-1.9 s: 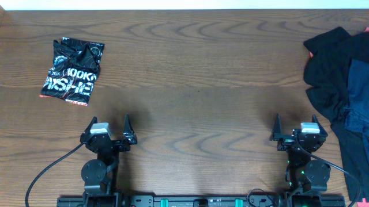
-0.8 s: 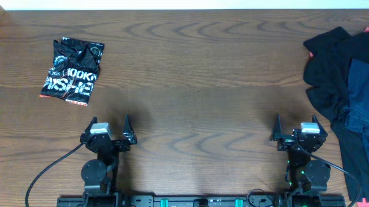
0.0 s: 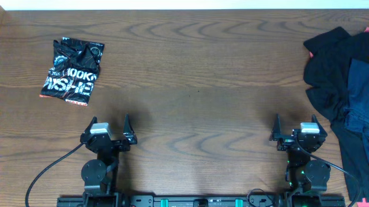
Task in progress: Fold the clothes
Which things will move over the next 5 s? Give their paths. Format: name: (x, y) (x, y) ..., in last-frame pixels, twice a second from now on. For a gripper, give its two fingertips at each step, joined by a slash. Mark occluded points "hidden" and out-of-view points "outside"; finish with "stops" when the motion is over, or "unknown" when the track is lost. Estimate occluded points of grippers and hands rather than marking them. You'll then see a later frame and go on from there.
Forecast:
navy blue shorts: (359, 103) (359, 103) (359, 103) (359, 103) (343, 106) (318, 110) (293, 113) (271, 110) (251, 101) stops
robot's left gripper: (97, 118)/(127, 116) (98, 120)/(126, 116) (95, 115)/(125, 109) (96, 112)/(126, 105) (96, 112)/(126, 106) (96, 112)/(126, 106) (96, 113)/(126, 107) stops
robot's right gripper: (277, 114)/(311, 115) (280, 114)/(313, 117) (290, 99)/(324, 104) (317, 82)/(350, 91) (351, 105)/(368, 116) (368, 94)/(368, 94) (276, 65)/(276, 65) (232, 61)/(232, 61) (263, 71)/(285, 67) (310, 107)/(329, 116) (308, 118)/(323, 128)

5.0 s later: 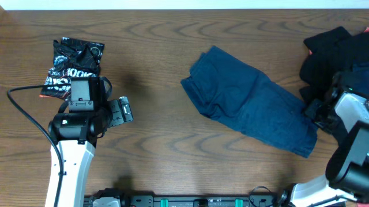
navy blue shorts: (251, 101) (242, 97) (228, 93) (221, 91) (221, 92) (219, 86) (211, 70) (203, 53) (206, 62) (208, 77) (209, 87)
robot's left gripper: (96, 115)/(126, 109) (96, 115)/(126, 109) (96, 115)/(126, 109) (97, 114)/(127, 108) (115, 100)/(142, 94) (147, 101)/(168, 93) (172, 102)/(173, 102) (139, 2)/(140, 2) (144, 55)/(144, 55) (132, 137)/(133, 137) (132, 70)/(132, 69)
robot's right gripper: (308, 118)/(323, 128) (307, 95)/(307, 95) (233, 105)/(233, 105) (254, 125)/(255, 124) (266, 126)/(266, 126) (278, 121)/(278, 121) (280, 119)/(280, 119) (276, 31)/(276, 31) (276, 63)/(276, 63) (279, 134)/(279, 134) (271, 81)/(271, 81)

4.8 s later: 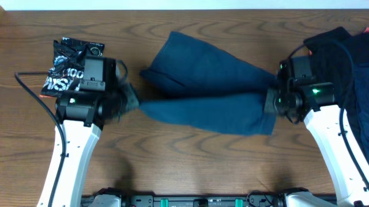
navy blue shorts: (209, 89) (209, 82) (210, 79) (211, 78) (211, 78) (212, 81) (217, 88) (220, 92) (218, 92) stops
robot's left gripper: (130, 97)/(131, 96) (147, 42)/(147, 42) (155, 46)/(176, 41) (140, 77)/(163, 68) (140, 64)/(164, 59) (155, 68)/(178, 65) (165, 108)/(184, 104) (154, 71)/(180, 69) (145, 57)/(168, 55) (165, 65)/(170, 65) (168, 48)/(168, 48)
robot's right gripper: (272, 103)/(272, 103) (266, 73)/(266, 73) (283, 75)/(293, 81) (266, 82)/(278, 85) (265, 80)/(279, 83) (257, 97)/(267, 99) (271, 99)/(284, 101) (269, 94)/(283, 95) (267, 97)/(282, 99) stops

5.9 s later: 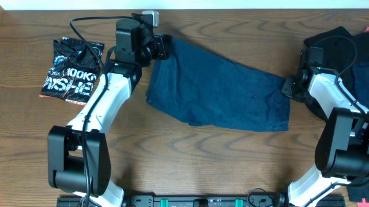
navy blue shorts: (216, 89) (217, 87) (219, 85) (220, 86) (218, 87) (218, 92) (218, 96) (222, 107) (228, 112) stops
robot's left gripper: (170, 36)/(170, 36) (176, 27)/(176, 27) (182, 31)/(182, 31) (177, 20)/(200, 22) (166, 56)/(189, 56) (168, 77)/(186, 78) (181, 95)/(182, 95) (198, 132)/(200, 132) (161, 106)/(188, 99) (150, 106)/(170, 99) (164, 100)/(165, 100)
robot's right gripper: (291, 93)/(295, 95) (287, 98)/(289, 99) (287, 103)/(289, 104) (286, 106)/(290, 108) (285, 107)/(290, 109) (271, 105)/(280, 109) (275, 105)/(278, 106) (285, 94)/(293, 97) (283, 79)/(297, 83) (283, 83)/(296, 86) (285, 76)/(296, 79)

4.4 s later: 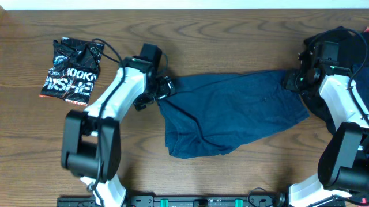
navy blue shorts: (228, 112) (228, 112) (228, 110) (228, 110) (228, 110) (228, 110) (228, 108) (228, 100) (229, 95) (233, 94) (233, 96)
robot's left gripper: (146, 105)/(170, 96) (164, 103)/(164, 103) (164, 90)/(164, 90) (164, 91)/(165, 91) (164, 91)/(165, 91) (164, 91)/(165, 91) (165, 90)/(165, 90) (164, 70)/(165, 70) (172, 54)/(173, 55) (175, 61)/(175, 61) (156, 57)/(171, 57)
robot's right gripper: (282, 82)/(296, 86) (285, 81)/(294, 83) (284, 64)/(298, 67) (277, 71)/(288, 73) (276, 75)/(286, 77) (276, 81)/(285, 83) (281, 80)/(281, 80) (301, 79)/(301, 79) (309, 91)/(309, 91) (309, 78)/(309, 78) (299, 72)/(311, 78)

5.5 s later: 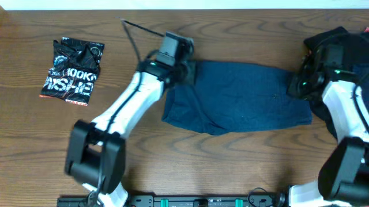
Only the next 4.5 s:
navy blue shorts: (233, 97) (233, 97) (232, 97) (232, 97) (229, 96) (224, 93) (221, 90) stops
robot's left gripper: (189, 72)/(195, 73) (175, 105)/(181, 106) (165, 87)/(175, 88) (200, 87)/(211, 89) (220, 106)/(231, 107) (206, 102)/(217, 101) (204, 99)/(214, 98) stops
robot's right gripper: (289, 91)/(291, 91) (286, 106)/(289, 106) (291, 101)/(300, 104) (303, 111)/(312, 115) (294, 112)/(305, 117) (282, 104)/(302, 112) (276, 99)/(293, 107) (288, 97)/(302, 108) (278, 95)/(293, 102) (278, 98)/(282, 100)

